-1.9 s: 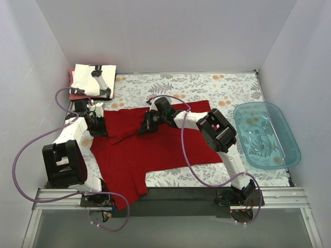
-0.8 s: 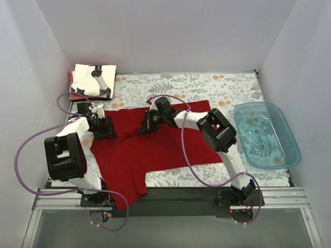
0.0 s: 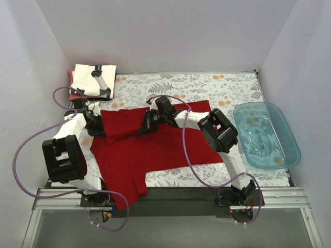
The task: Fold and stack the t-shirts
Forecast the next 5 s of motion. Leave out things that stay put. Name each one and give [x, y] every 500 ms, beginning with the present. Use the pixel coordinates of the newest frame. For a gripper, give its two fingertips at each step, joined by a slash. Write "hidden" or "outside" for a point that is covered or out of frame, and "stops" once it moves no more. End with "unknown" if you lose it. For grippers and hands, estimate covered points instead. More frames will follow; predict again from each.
robot's left gripper: [105, 136]/[106, 135] [103, 137]/[108, 137] [111, 117]/[116, 116] [138, 120]/[142, 121] [139, 119]/[143, 121] [138, 119]/[142, 121] [140, 120]/[141, 121] [139, 121]/[141, 122] [138, 121]/[142, 123] [139, 123]/[140, 124] [138, 124]/[139, 125]
robot's right gripper: [137, 133]/[137, 133] [138, 136]/[145, 137] [181, 99]/[185, 96] [204, 111]/[206, 108] [205, 116]/[207, 111] [206, 118]/[208, 113] [206, 119]/[207, 116] [208, 118]/[208, 118] [208, 117]/[208, 117] [208, 117]/[208, 117] [210, 114]/[210, 114]

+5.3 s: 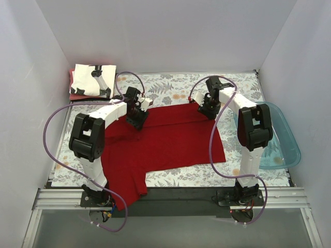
red t-shirt: [153, 144] [153, 144] [153, 138] [153, 133] [153, 131] [153, 131] [153, 131] [153, 131] [153, 131] [154, 131] [154, 126]
robot's left gripper: [136, 126]/[141, 129] [111, 118]/[117, 118] [111, 117]/[115, 117] [112, 106]/[119, 105] [109, 118]/[118, 123] [111, 139]/[119, 143] [110, 142]/[117, 147] [109, 157]/[114, 164] [110, 158]/[110, 159] [106, 150]/[106, 150] [106, 133]/[106, 133]
robot's right gripper: [210, 119]/[212, 114] [197, 104]/[199, 100] [200, 107]/[202, 103] [202, 102]/[207, 95] [208, 127]/[213, 114] [218, 154]/[220, 146] [218, 152]/[219, 146] [218, 147]/[218, 147] [219, 148]/[219, 148] [223, 147]/[223, 147] [220, 124]/[220, 124]

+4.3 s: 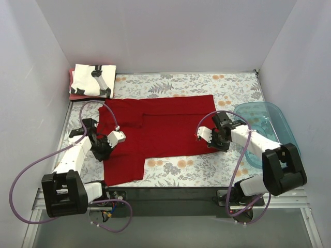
red t-shirt: [154, 132] [154, 128] [154, 123] [154, 120] stops
robot's left gripper: [108, 158]/[108, 159] [106, 143]/[106, 143] [106, 126]/[107, 127] [107, 122]/[108, 123] [107, 122]/[109, 123] [102, 128]/[108, 129] [107, 148]/[114, 148] [101, 149]/[109, 148] [100, 147]/[108, 146] [105, 145]/[107, 144] [106, 139]/[107, 139]
robot's right gripper: [220, 149]/[220, 149] [220, 133]/[220, 133] [217, 116]/[217, 116] [216, 114]/[216, 114] [215, 116]/[215, 111] [209, 111]/[212, 106] [158, 139]/[163, 132] [139, 146]/[147, 140] [132, 144]/[139, 141] [134, 146]/[137, 145] [138, 143]/[138, 143]

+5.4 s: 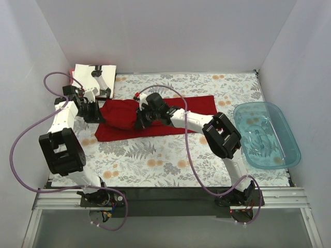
red t-shirt: [156, 118] [156, 118] [156, 118] [156, 118] [156, 118] [156, 118] [159, 120] [164, 128] [171, 121] [168, 121] [161, 136]
robot's left gripper: [105, 122]/[106, 122] [108, 108]/[109, 108] [110, 108]/[110, 108] [110, 124]/[111, 124] [106, 122]/[111, 121] [121, 119]/[126, 119] [122, 126]/[127, 126] [126, 127]/[130, 127] [141, 94]/[146, 95] [135, 77]/[143, 78] [134, 100]/[140, 100]
robot's right gripper: [135, 125]/[135, 125] [139, 110]/[139, 110] [140, 112]/[140, 112] [142, 116]/[142, 116] [148, 116]/[153, 112] [184, 106]/[189, 102] [193, 118]/[197, 114] [199, 146]/[204, 141] [199, 146]/[202, 140] [202, 153]/[203, 150] [169, 187]/[168, 181]

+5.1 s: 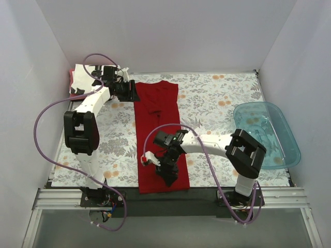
red t-shirt: [160, 138] [160, 138] [160, 136] [159, 128] [158, 124] [158, 123] [158, 123] [158, 123] [158, 123] [158, 123] [158, 120]
robot's left gripper: [134, 101]/[140, 100] [140, 105]/[145, 105] [139, 110]/[144, 110] [141, 98]/[145, 97] [134, 86]/[147, 86] [130, 89]/[141, 103] [139, 161]/[139, 177] [144, 169]/[143, 181] [146, 166]/[146, 177] [147, 166]/[147, 168] [148, 166]/[148, 168]
robot's right gripper: [167, 185]/[166, 180] [170, 109]/[172, 106] [173, 106]/[175, 105] [176, 96]/[178, 94] [175, 89]/[185, 78] [168, 118]/[171, 98] [180, 181]/[175, 167] [173, 177]/[170, 167] [171, 171]/[171, 171] [171, 169]/[171, 169] [170, 167]/[170, 167]

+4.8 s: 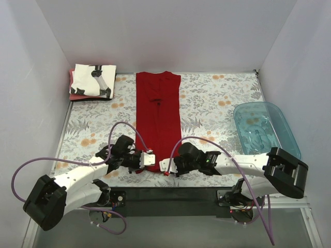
red t-shirt: [158, 122] [158, 117] [158, 111] [158, 107] [157, 104] [157, 103] [157, 103] [157, 103] [157, 103] [158, 98] [160, 121]
robot's left gripper: [147, 167]/[147, 168] [149, 160]/[149, 162] [146, 127]/[146, 129] [145, 108]/[146, 109] [145, 103]/[145, 104] [144, 100]/[146, 107] [130, 97]/[135, 107] [137, 122]/[140, 132] [140, 130]/[141, 134] [141, 118]/[141, 119] [138, 132]/[138, 133]
robot's right gripper: [172, 168]/[172, 168] [169, 159]/[169, 159] [170, 129]/[170, 129] [167, 107]/[167, 107] [167, 104]/[167, 104] [169, 107]/[169, 99] [171, 103]/[172, 94] [170, 132]/[169, 125] [172, 134]/[171, 128] [174, 120]/[174, 120] [180, 132]/[180, 132]

